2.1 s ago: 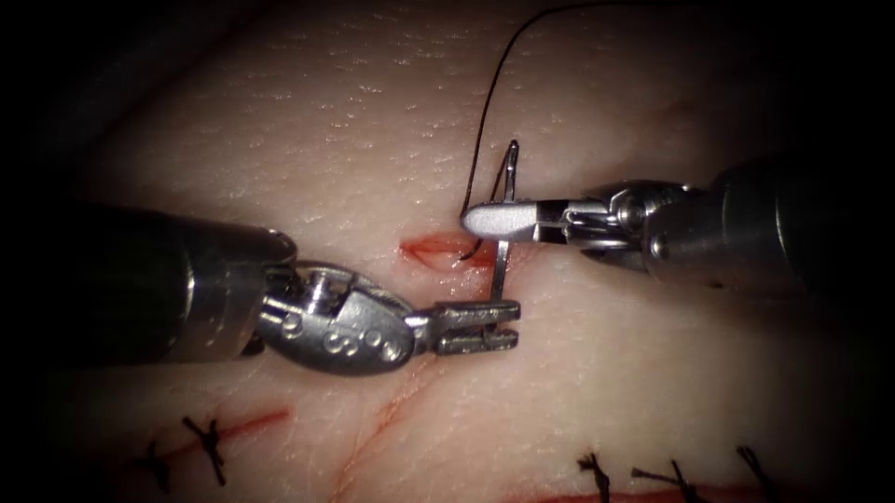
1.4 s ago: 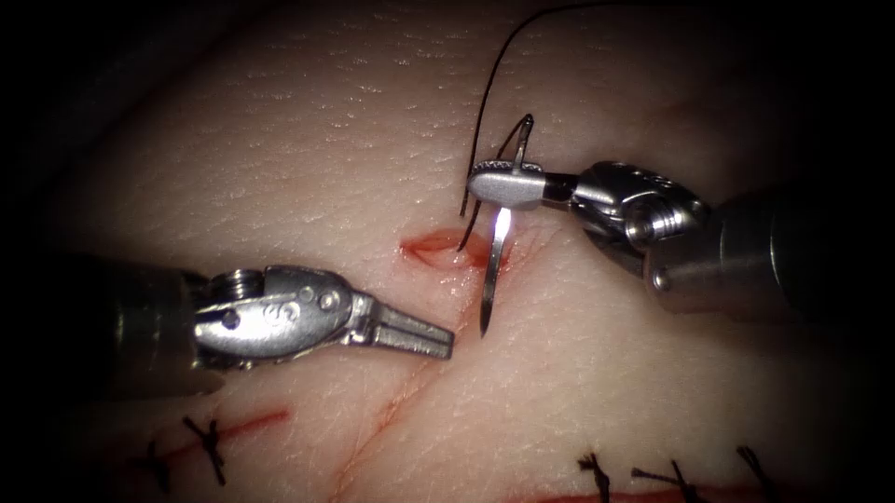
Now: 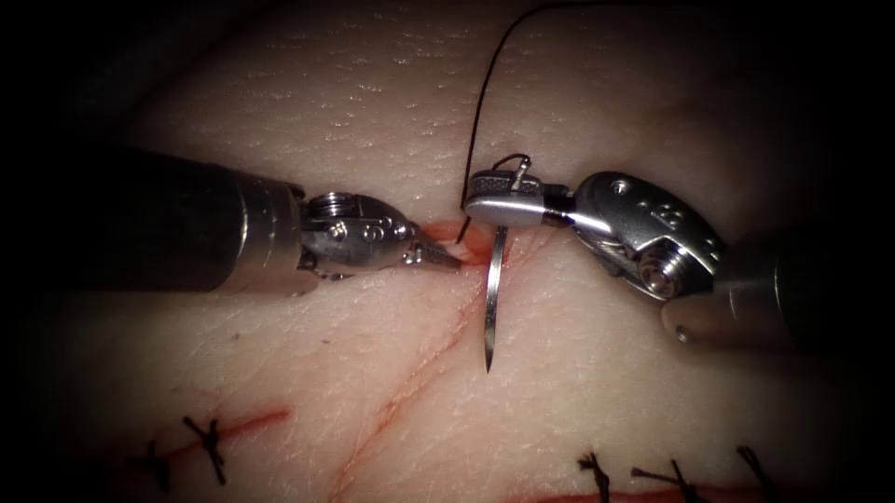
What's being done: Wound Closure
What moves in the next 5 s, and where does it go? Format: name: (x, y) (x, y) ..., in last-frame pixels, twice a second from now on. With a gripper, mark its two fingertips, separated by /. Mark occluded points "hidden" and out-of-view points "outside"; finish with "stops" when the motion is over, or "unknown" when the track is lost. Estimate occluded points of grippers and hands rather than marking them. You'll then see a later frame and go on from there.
curved suture needle: (498, 261) (498, 257) (484, 233) (474, 222) (464, 218) (450, 227) (442, 231) (445, 228) stops
black suture thread: (489, 74) (487, 74) (482, 87) (480, 103) (483, 117) (486, 130) (491, 139) (497, 142) (497, 139) (492, 133) (489, 129)
left gripper: (463, 261)/(460, 267) (457, 258)/(454, 264) (446, 266)/(441, 273) (442, 276)/(435, 284) (437, 279)/(430, 288) (433, 280)/(425, 290) (423, 285)/(417, 296) (415, 298)/(413, 312) (437, 324)/(435, 338) (431, 330)/(429, 345) (428, 335)/(427, 351)
right gripper: (470, 184)/(467, 208) (473, 173)/(470, 200) (463, 143)/(457, 172) (456, 133)/(450, 160) (446, 130)/(441, 156) (432, 142)/(426, 169) (426, 154)/(420, 182) stops

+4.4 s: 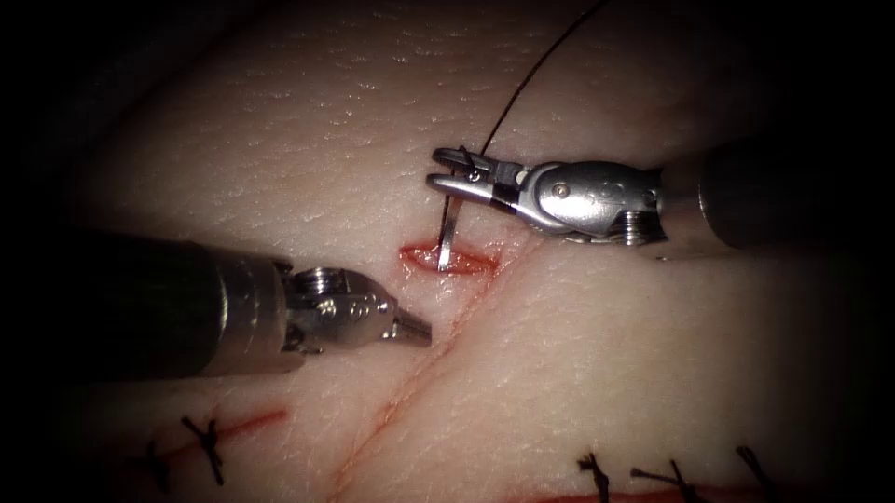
curved suture needle: (452, 221) (447, 224) (446, 226) (446, 227) (446, 236) (441, 263) (440, 282) (446, 264) (445, 253) (443, 249) (431, 281)
black suture thread: (492, 134) (490, 129) (489, 124) (488, 118) (488, 108) (487, 111) (482, 128) (481, 129) (480, 131) (480, 131) (516, 191)
left gripper: (432, 328)/(429, 344) (429, 334)/(427, 350) (427, 339)/(426, 354) (427, 342)/(425, 357) (427, 349)/(425, 363) (426, 353)/(423, 366) (419, 341)/(417, 357) (421, 323)/(418, 349) (441, 305)/(434, 354) (470, 302)/(464, 347) (461, 320)/(460, 348)
right gripper: (434, 154)/(427, 180) (429, 158)/(423, 183) (425, 160)/(421, 183) (423, 160)/(419, 182) (417, 175)/(413, 192) (406, 214)/(402, 229) (407, 243)/(406, 265) (440, 223)/(444, 258) (491, 196)/(498, 228) (496, 197)/(503, 229) (501, 205)/(508, 246)

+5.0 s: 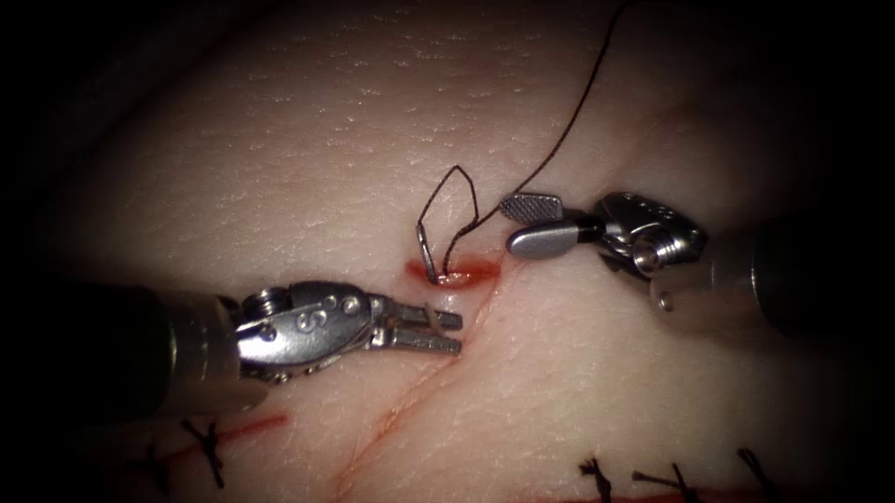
curved suture needle: (431, 281) (445, 349) (406, 340) (357, 312) (350, 321) (337, 311) (324, 301) (288, 266) (245, 225) (203, 184) (203, 178)
black suture thread: (516, 191) (547, 172) (520, 128) (498, 122) (489, 140) (466, 219) (444, 299) (422, 304) (400, 291) (378, 278) (368, 307)
left gripper: (461, 320)/(460, 348) (463, 384)/(457, 414) (404, 381)/(398, 418) (346, 376)/(342, 420) (337, 392)/(333, 436) (329, 384)/(327, 425) (322, 375)/(321, 413) (287, 337)/(288, 374) (246, 292)/(248, 328) (204, 247)/(208, 282) (207, 239)/(212, 272)
right gripper: (501, 205)/(508, 246) (519, 212)/(522, 265) (500, 255)/(503, 325) (454, 253)/(449, 322) (409, 294)/(408, 316) (391, 362)/(389, 381) (373, 429)/(371, 445) (388, 406)/(387, 420) (412, 359)/(411, 373) (436, 313)/(434, 325) (437, 333)/(434, 382)

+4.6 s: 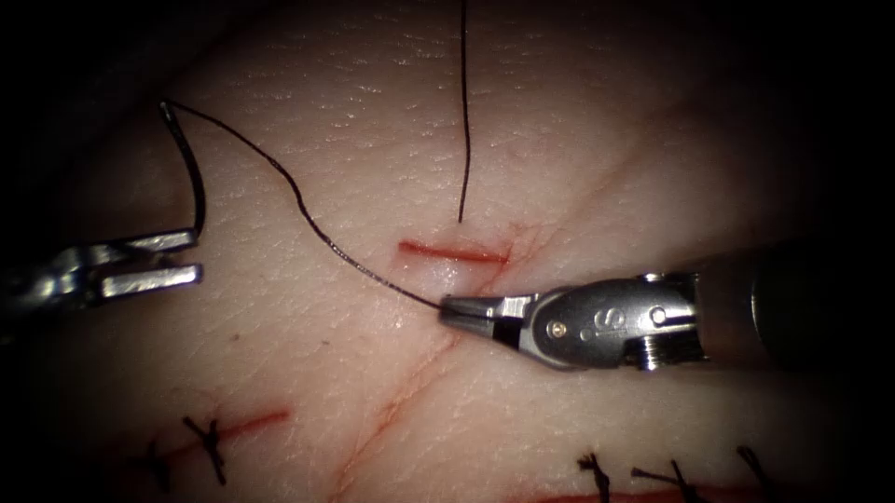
curved suture needle: (194, 176) (206, 178) (217, 180) (189, 159) (180, 159) (188, 165) (200, 172) (207, 176) (190, 172) (146, 154) (106, 134)
black suture thread: (373, 275) (367, 315) (361, 355) (358, 295) (350, 286) (352, 323) (343, 399) (358, 453) (401, 405) (373, 393) (344, 395)
left gripper: (196, 238)/(200, 272) (210, 239)/(215, 272) (224, 240)/(229, 271) (193, 211)/(197, 242) (187, 210)/(192, 240) (195, 217)/(200, 247) (208, 225)/(213, 256) (215, 231)/(221, 262) (198, 225)/(205, 255) (151, 201)/(156, 230) (108, 177)/(113, 206)
right gripper: (441, 303)/(439, 316) (436, 340)/(432, 399) (431, 377)/(425, 482) (487, 326)/(478, 416) (477, 278)/(466, 363) (453, 340)/(447, 381) (407, 426)/(404, 436) (404, 435)/(398, 477) (490, 335)/(480, 433) (543, 327)/(533, 421) (551, 303)/(541, 394)

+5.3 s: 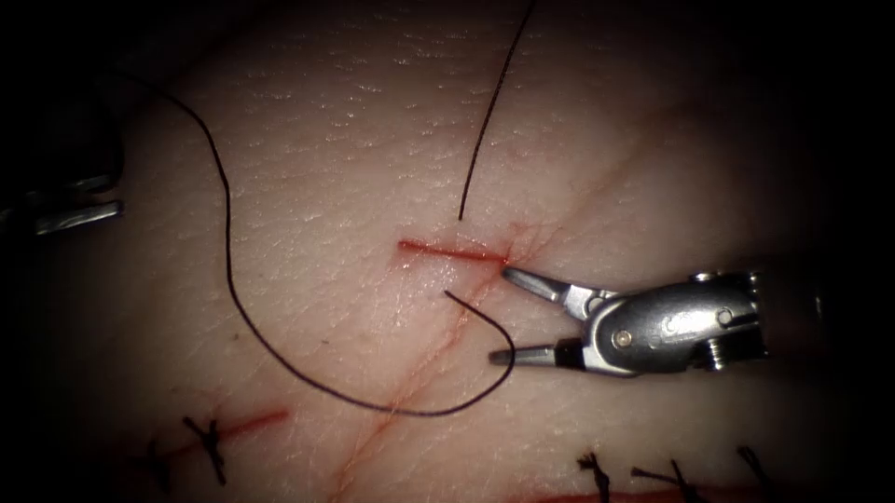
curved suture needle: (115, 137) (125, 142) (136, 147) (154, 153) (173, 158) (174, 160) stops
black suture thread: (344, 398) (353, 408) (360, 428) (310, 442) (222, 430) (209, 426) (215, 426) (216, 426) (217, 426) (220, 426) (209, 426)
left gripper: (116, 180)/(122, 208) (127, 188)/(134, 216) (139, 194)/(146, 222) (158, 201)/(165, 229) (179, 209)/(186, 238) (182, 212)/(189, 240) (182, 214)/(189, 243) stops
right gripper: (503, 272)/(489, 358) (468, 285)/(462, 325) (451, 313)/(449, 328) (429, 407)/(427, 418) (379, 497)/(377, 501) (406, 426)/(401, 477) (470, 315)/(460, 411) (469, 288)/(459, 376) (451, 291)/(444, 344) (437, 308)/(435, 329) (431, 342)/(430, 355)

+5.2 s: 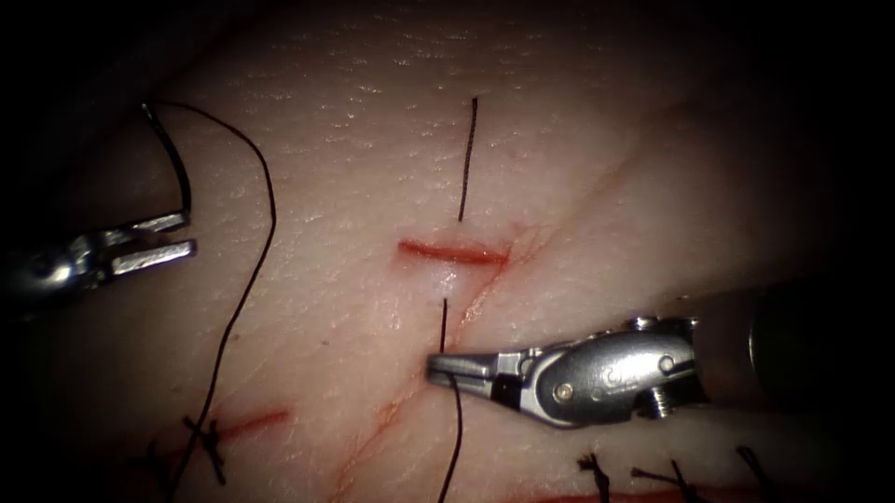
curved suture needle: (178, 166) (199, 171) (238, 186) (282, 209) (315, 228) (304, 228) (302, 230) (295, 227) (290, 220) stops
black suture thread: (200, 426) (220, 435) (234, 432) (232, 418) (234, 407) (250, 407) (254, 407) (279, 408) (285, 406) stops
left gripper: (187, 219)/(194, 249) (210, 226)/(217, 255) (252, 241)/(259, 270) (300, 262)/(306, 291) (336, 279)/(342, 307) (323, 279)/(330, 306) (321, 283)/(327, 310) (315, 283)/(322, 310) (310, 277)/(317, 305) stops
right gripper: (428, 361)/(427, 374) (463, 344)/(459, 406) (483, 295)/(478, 368) (478, 247)/(474, 287) (475, 196)/(466, 215) (478, 138)/(447, 179) (449, 153)/(440, 166) (451, 149)/(448, 156) (454, 137)/(451, 145) (456, 127)/(454, 137) (459, 119)/(456, 130)

